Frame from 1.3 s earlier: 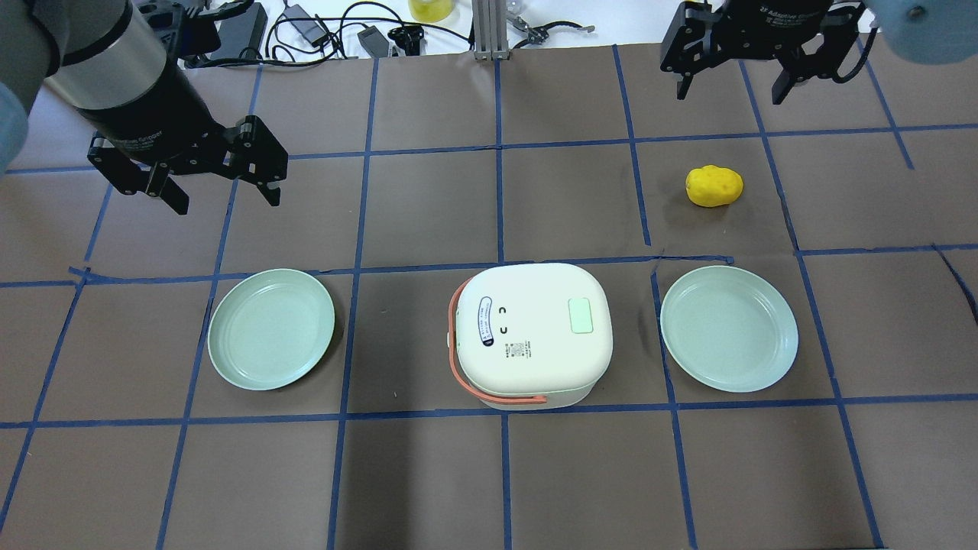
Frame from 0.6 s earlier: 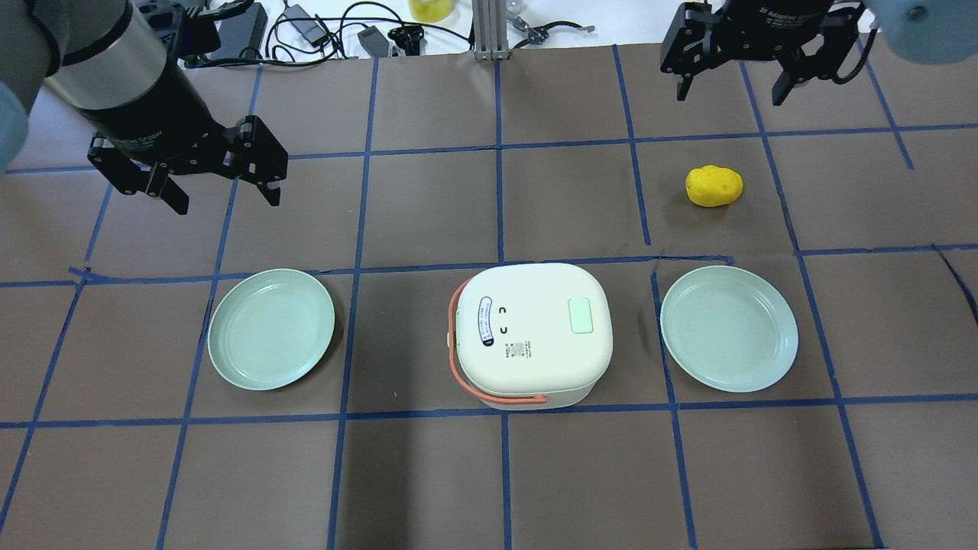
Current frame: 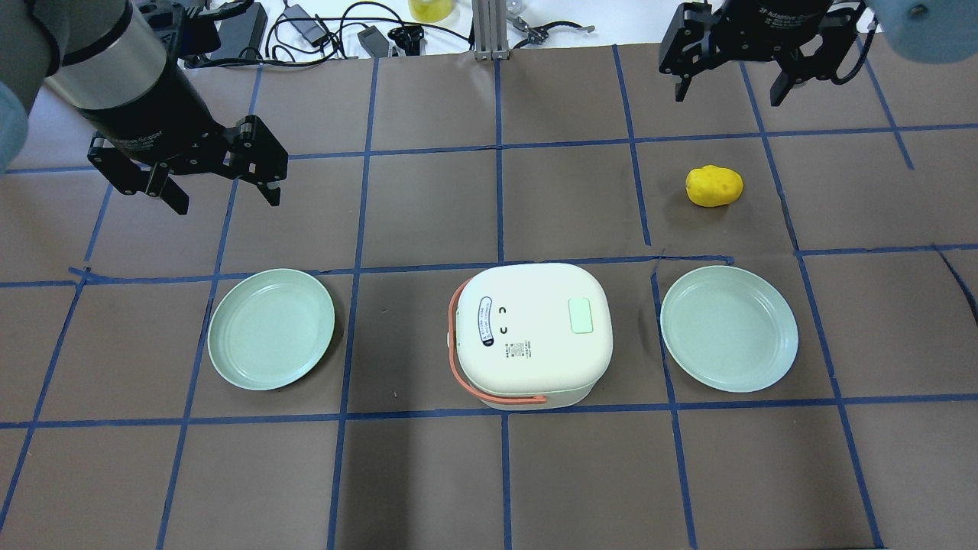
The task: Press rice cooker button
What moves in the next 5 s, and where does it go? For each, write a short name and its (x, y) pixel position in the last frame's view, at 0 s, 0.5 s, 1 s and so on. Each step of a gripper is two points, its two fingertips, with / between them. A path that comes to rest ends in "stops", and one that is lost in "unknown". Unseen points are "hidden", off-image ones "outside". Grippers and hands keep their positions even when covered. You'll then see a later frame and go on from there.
white rice cooker lid: (533, 327) (533, 327) (533, 327) (533, 327) (533, 327) (533, 327) (533, 327) (506, 311) (462, 299) stops
robot's right gripper: (684, 93)/(771, 97) (658, 123)/(724, 129) (608, 213)/(619, 214) (588, 282)/(589, 282) (580, 302)/(581, 302) (579, 311)/(580, 312) (577, 306)/(580, 306) (579, 212)/(621, 217) (671, 102)/(759, 112) (710, 80)/(800, 88) (712, 81)/(802, 89)

